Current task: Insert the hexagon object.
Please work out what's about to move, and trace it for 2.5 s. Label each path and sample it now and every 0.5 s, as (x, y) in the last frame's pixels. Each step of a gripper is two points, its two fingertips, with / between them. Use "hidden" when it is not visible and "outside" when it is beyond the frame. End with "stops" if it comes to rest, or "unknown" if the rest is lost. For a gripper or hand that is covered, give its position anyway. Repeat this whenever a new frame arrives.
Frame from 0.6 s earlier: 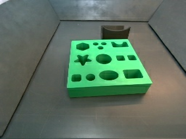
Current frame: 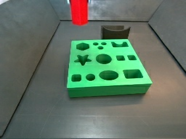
red hexagonal peg: (79, 6) (82, 21) (83, 33) (82, 33) (79, 37) (76, 42)
green shape board: (107, 67) (107, 67) (107, 67) (107, 67) (105, 67) (102, 67)
robot gripper: (69, 4)/(89, 3) (74, 24)/(90, 22) (75, 35)/(90, 34) (74, 36)/(90, 34) (71, 40)/(86, 39) (68, 44)/(83, 43)

